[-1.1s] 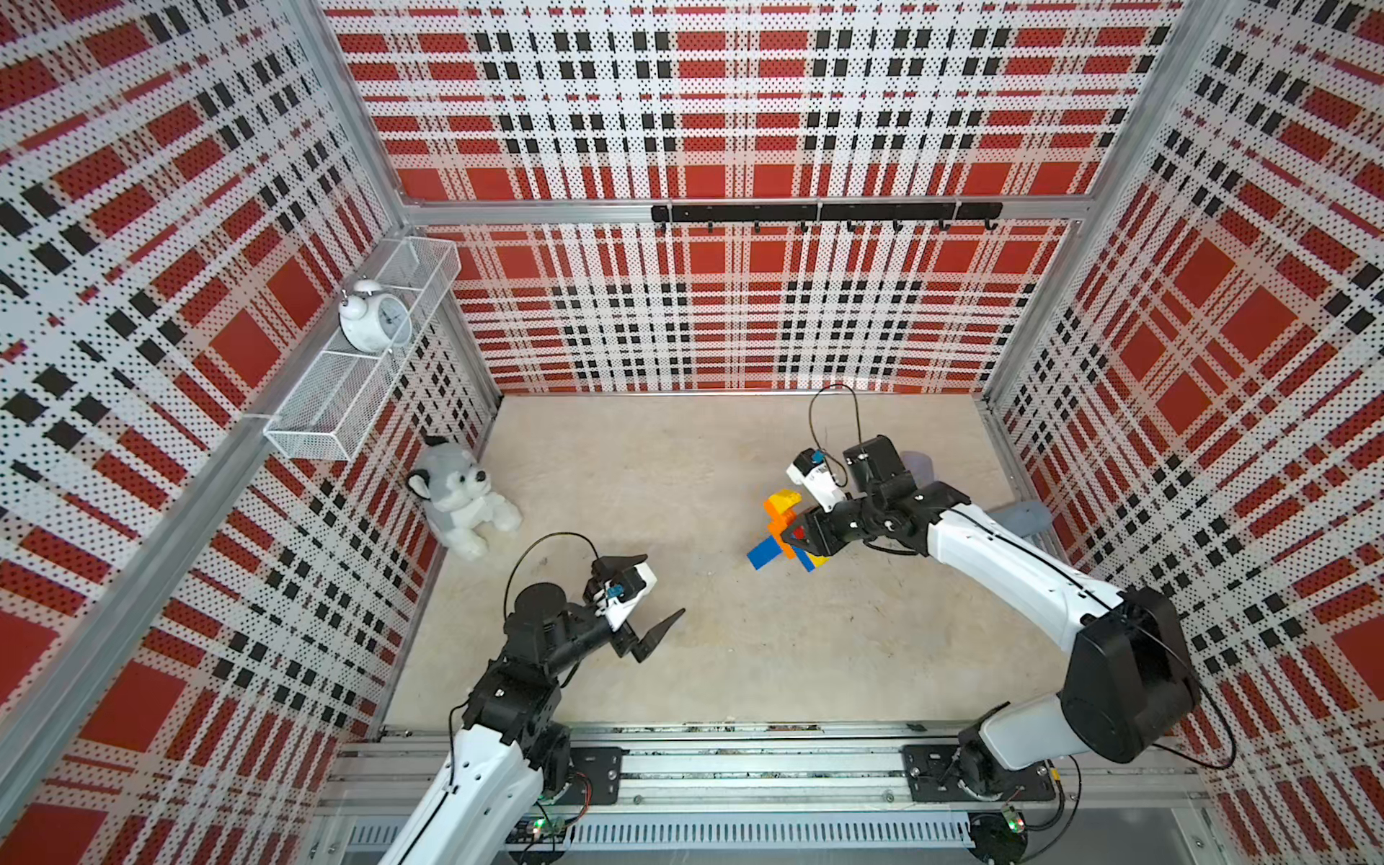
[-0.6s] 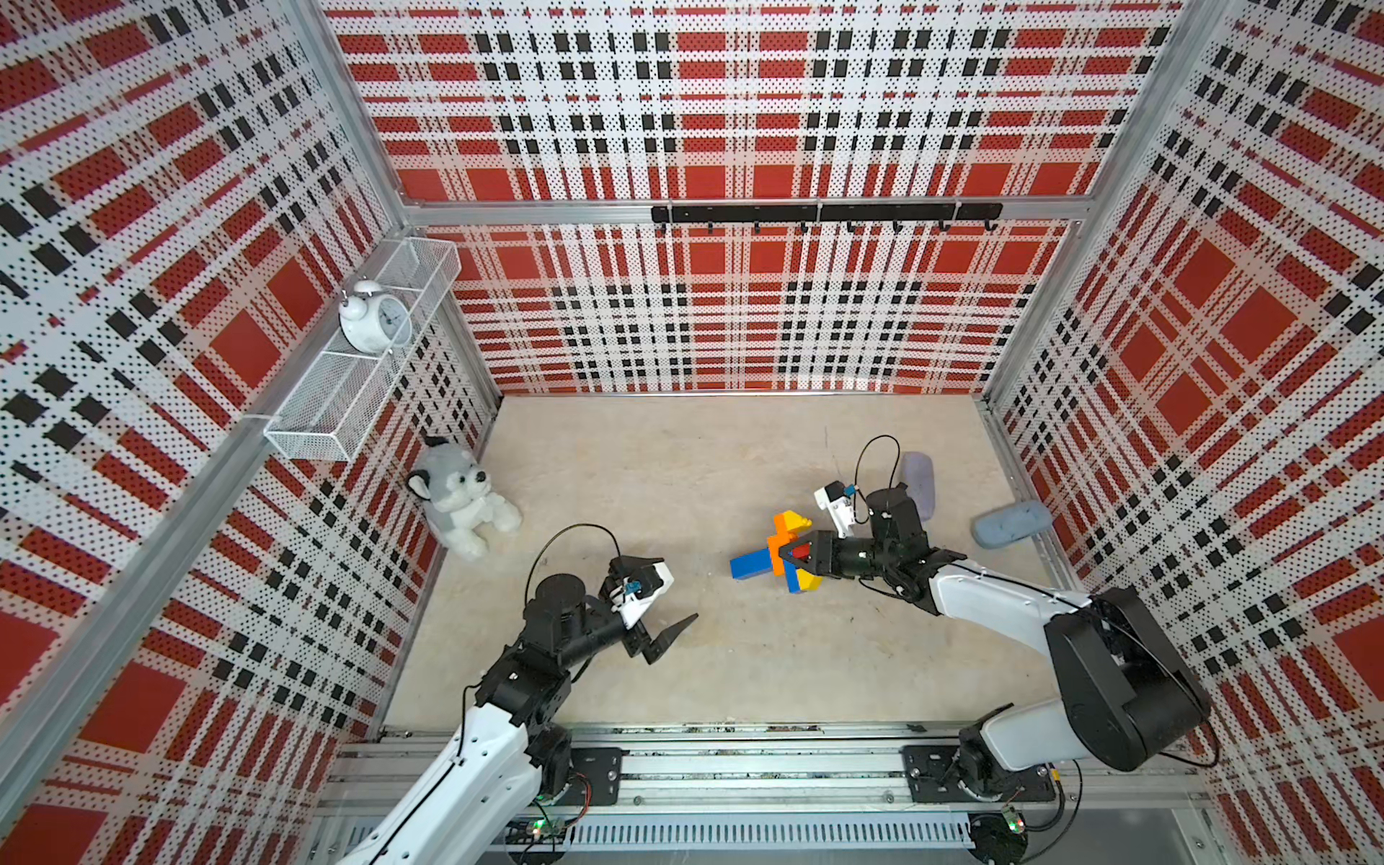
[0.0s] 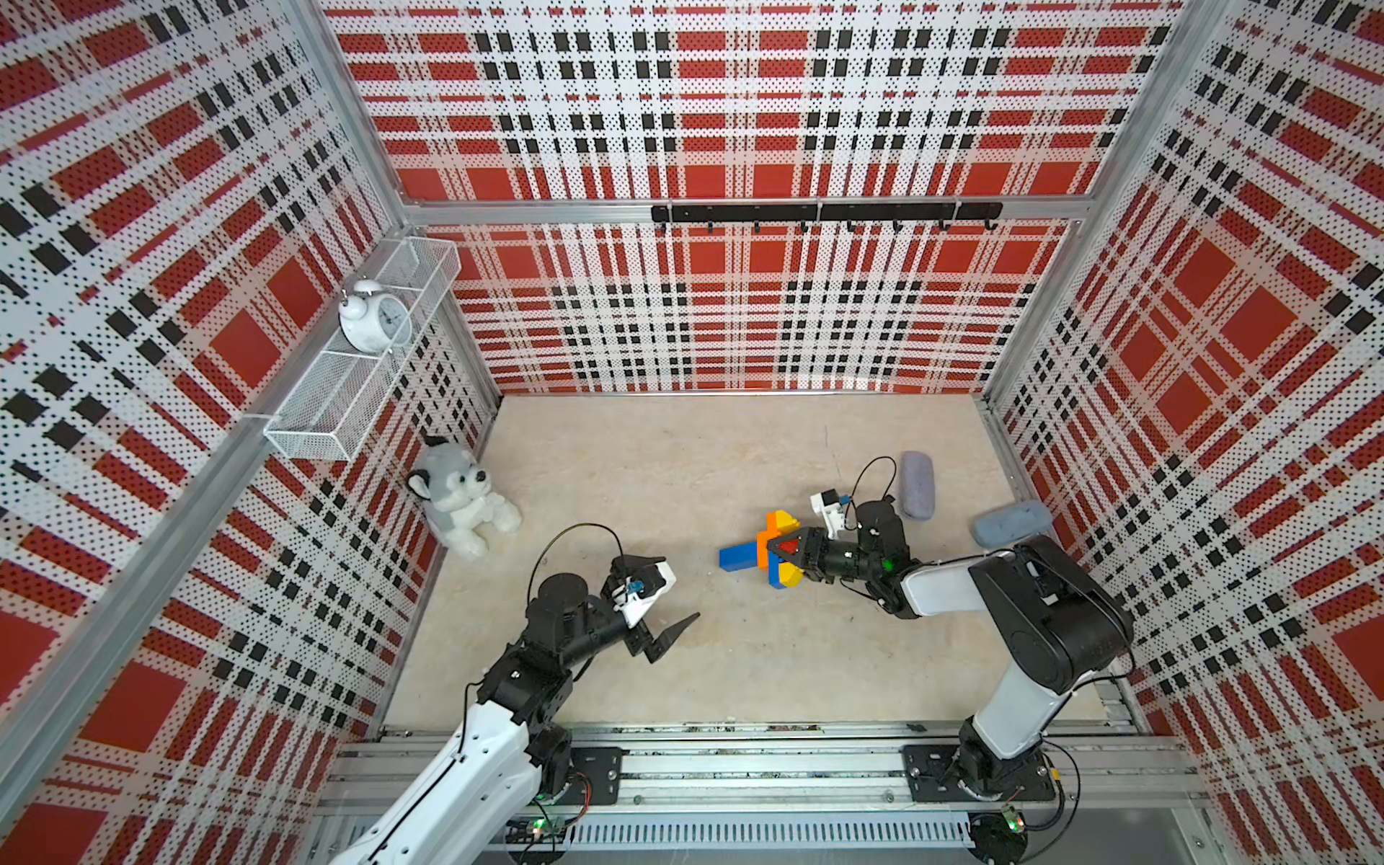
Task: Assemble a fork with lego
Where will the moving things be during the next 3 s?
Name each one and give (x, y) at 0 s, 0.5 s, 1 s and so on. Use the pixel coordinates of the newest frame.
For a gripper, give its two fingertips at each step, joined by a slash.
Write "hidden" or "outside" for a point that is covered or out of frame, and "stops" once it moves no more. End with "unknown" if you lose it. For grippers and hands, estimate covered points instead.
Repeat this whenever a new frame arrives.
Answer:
multicolored lego fork: (768, 549) (774, 567) (794, 571) (799, 572) stops
robot's left gripper: (664, 560)/(697, 614) (664, 561)/(697, 615) (665, 563)/(698, 617) (663, 562)/(696, 615) (575, 521)/(635, 524) (515, 552)/(575, 534) (531, 526)/(589, 517)
robot's right gripper: (767, 546)/(775, 555) (769, 555)/(784, 572) (793, 553)/(818, 575) (830, 556)/(866, 579) (914, 490)/(969, 506) (911, 527)/(968, 533) (910, 500)/(966, 505)

